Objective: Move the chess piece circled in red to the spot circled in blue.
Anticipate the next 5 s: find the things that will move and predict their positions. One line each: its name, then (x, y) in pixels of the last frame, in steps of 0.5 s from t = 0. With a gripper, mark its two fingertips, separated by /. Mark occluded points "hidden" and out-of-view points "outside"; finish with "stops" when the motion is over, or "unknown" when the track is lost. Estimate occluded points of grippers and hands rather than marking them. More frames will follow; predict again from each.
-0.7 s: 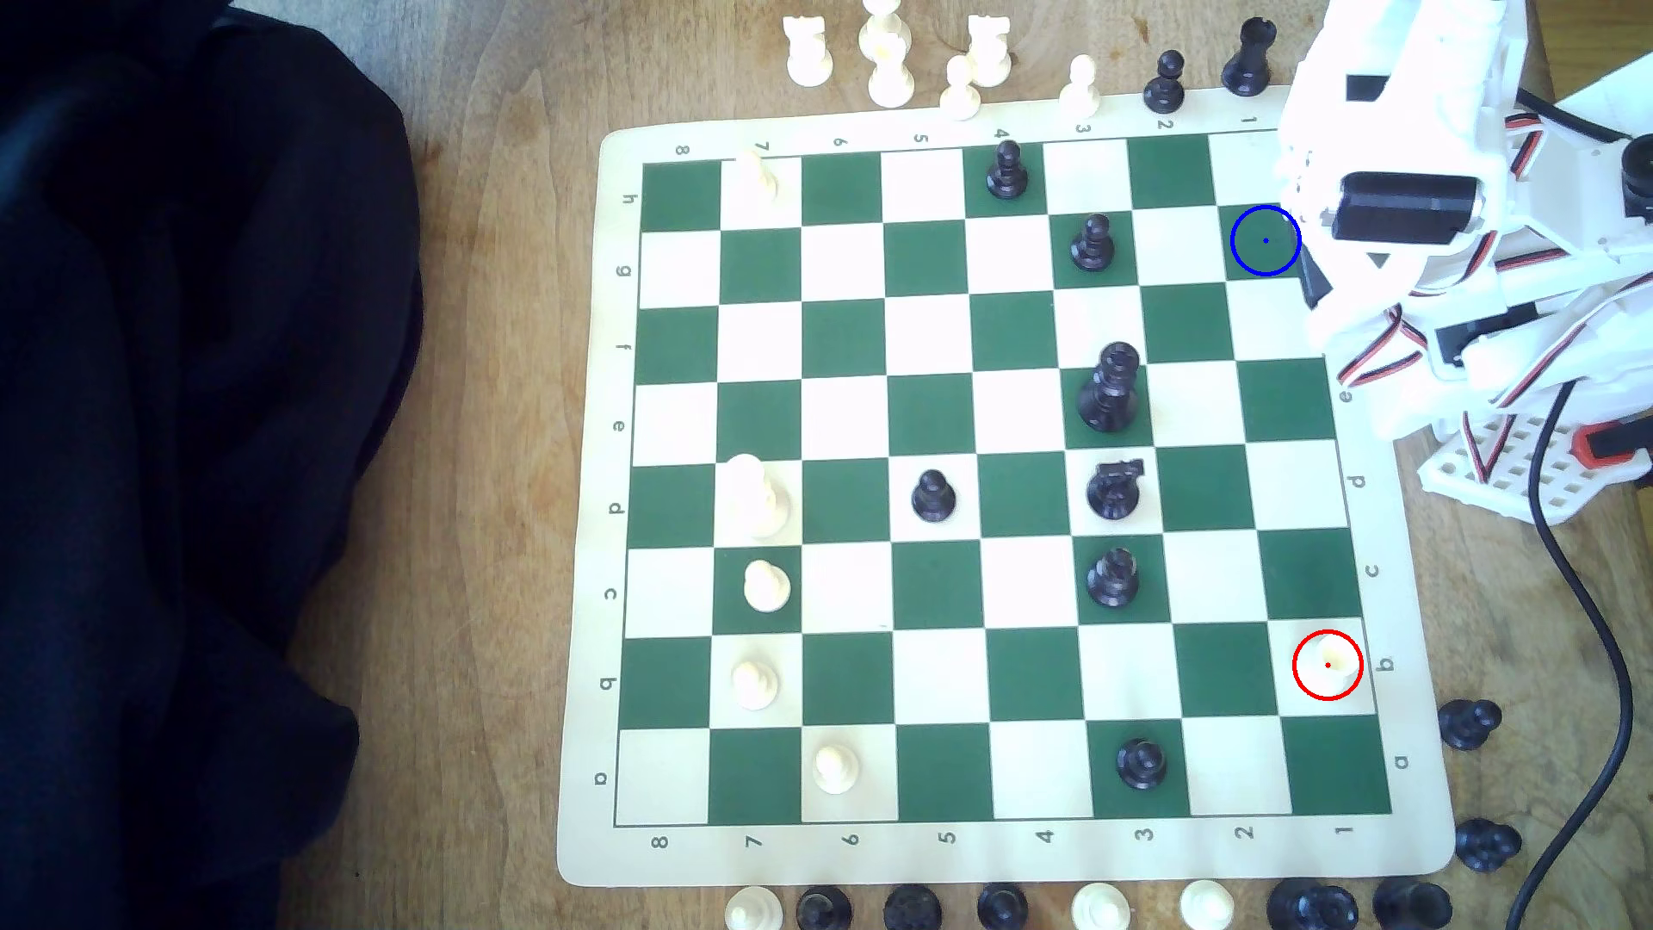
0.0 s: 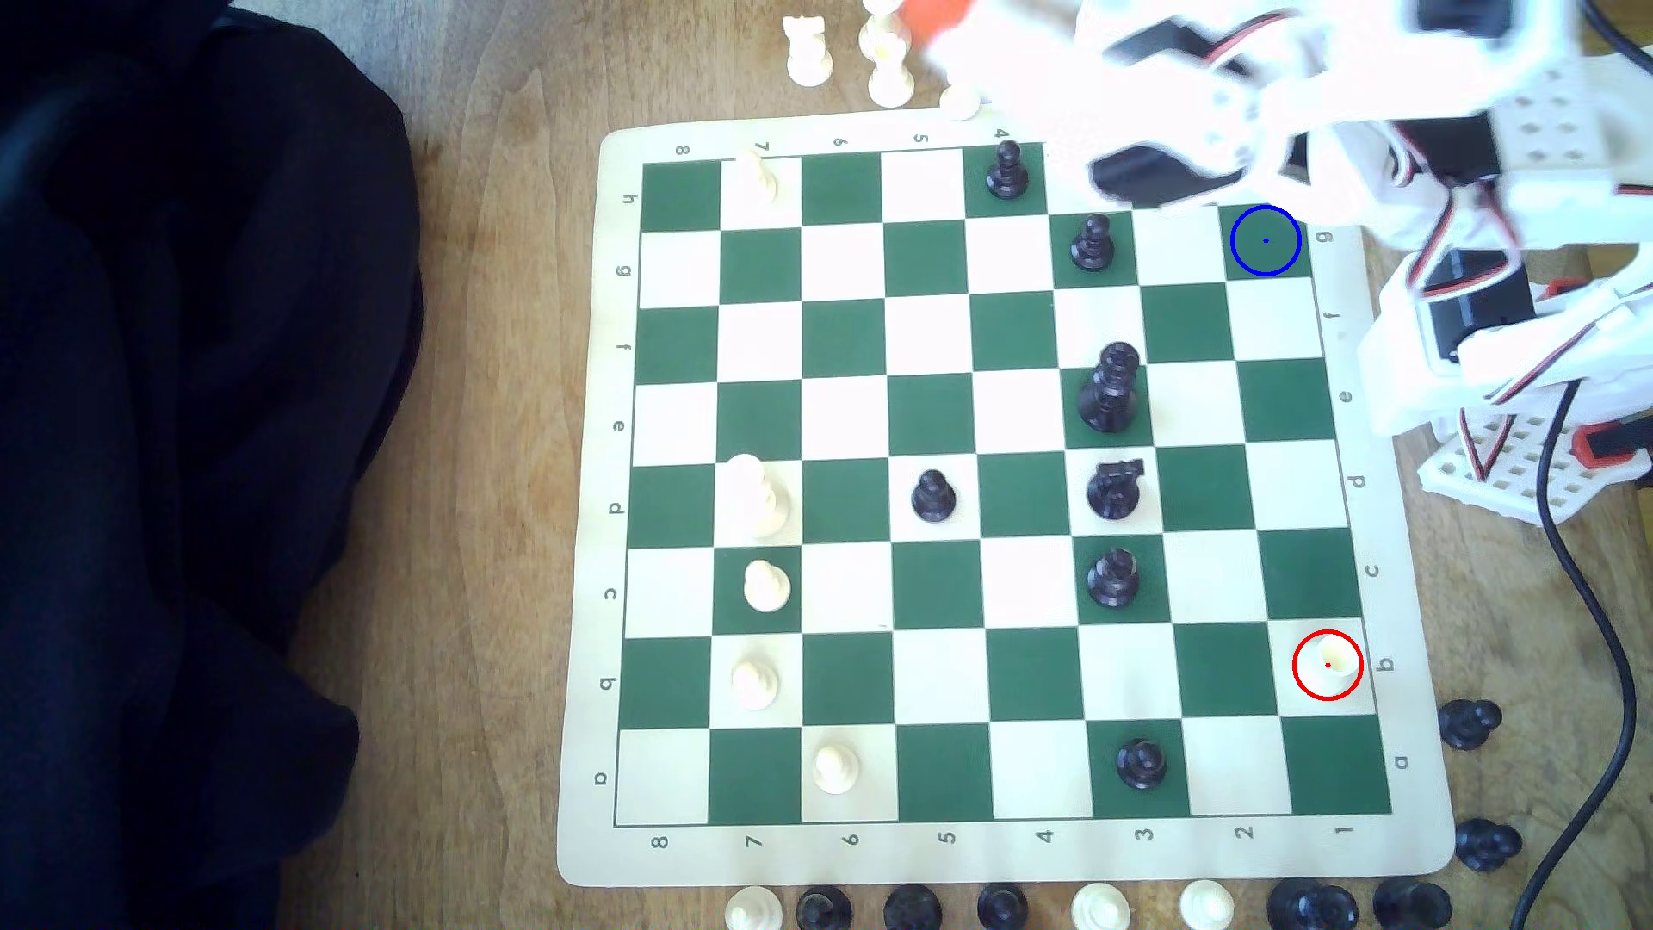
white chess piece: (1333, 664) (1333, 664) (1333, 664) (1333, 664) hidden hidden hidden hidden hidden hidden (1286, 568)
gripper: (917, 12)/(917, 11) (1079, 411)/(1074, 401) (1232, 561)/(1216, 546) (1354, 596)/(1307, 568) (1353, 655)/(1315, 635) (1347, 658)/(1306, 635) (1342, 662)/(1309, 643) (1342, 661)/(1306, 640) (1348, 674)/(1312, 653) (1359, 676)/(1339, 665) (1317, 570)/(1300, 552)

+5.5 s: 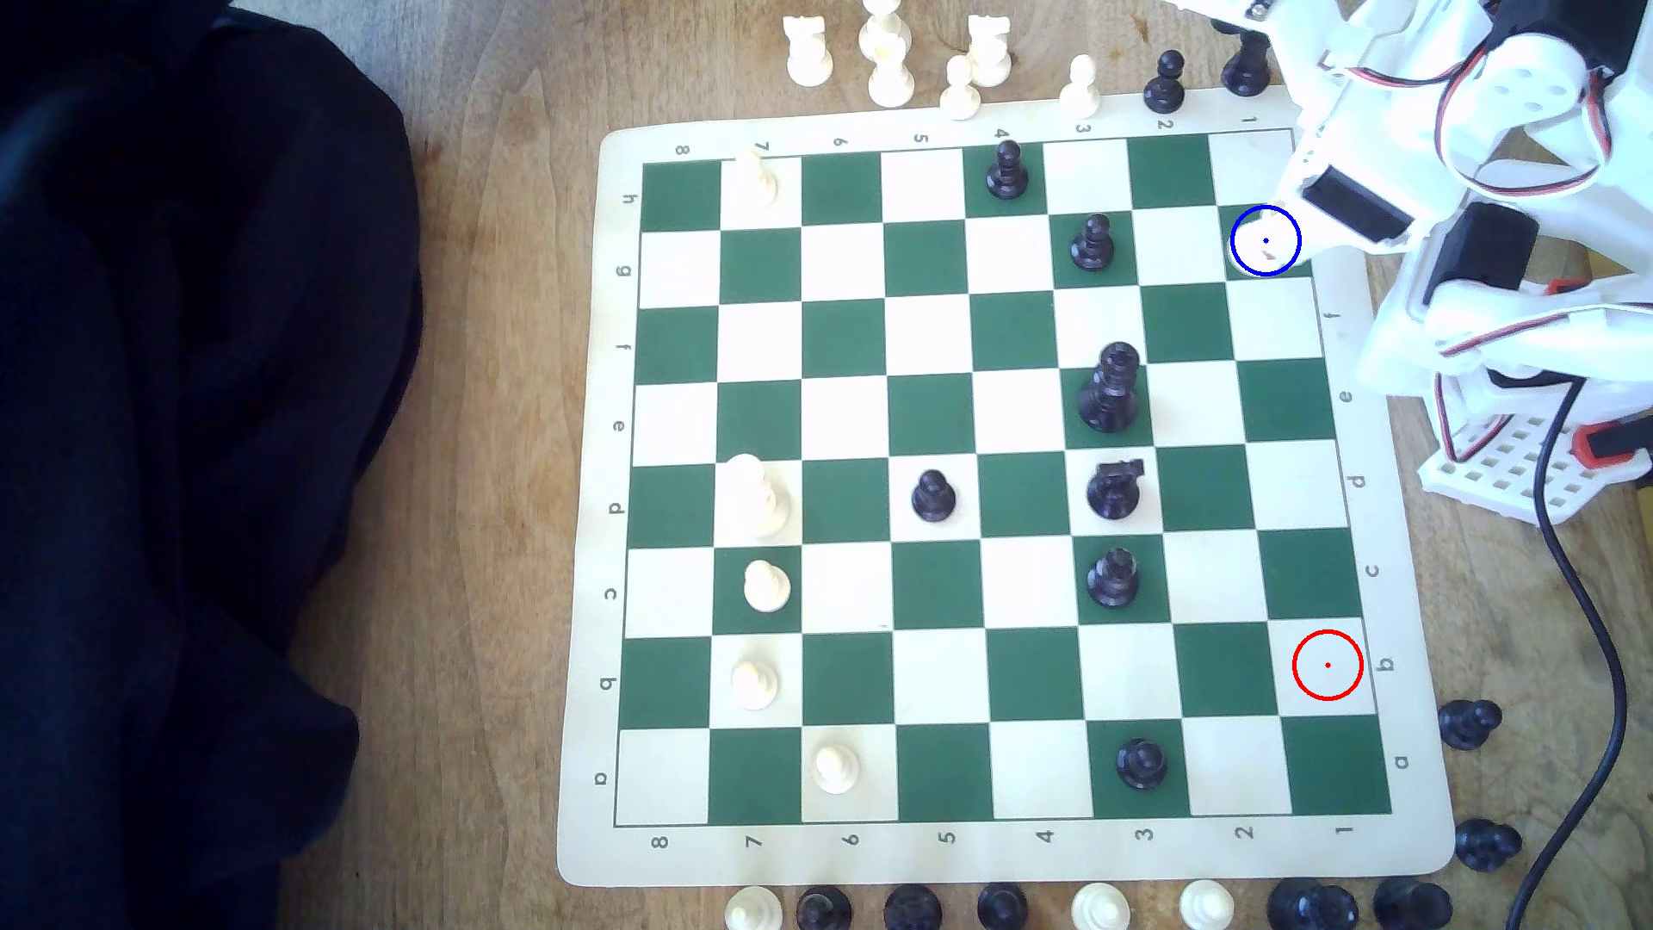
gripper: (1275, 240)/(1282, 221) (1275, 198)/(1286, 183) (1267, 208)/(1277, 193) (1261, 214)/(1271, 199) (1258, 217)/(1280, 183) (1283, 211)/(1318, 155) (1321, 247)/(1349, 179) (1165, 427)/(1159, 404) (984, 262)/(984, 261) outside outside

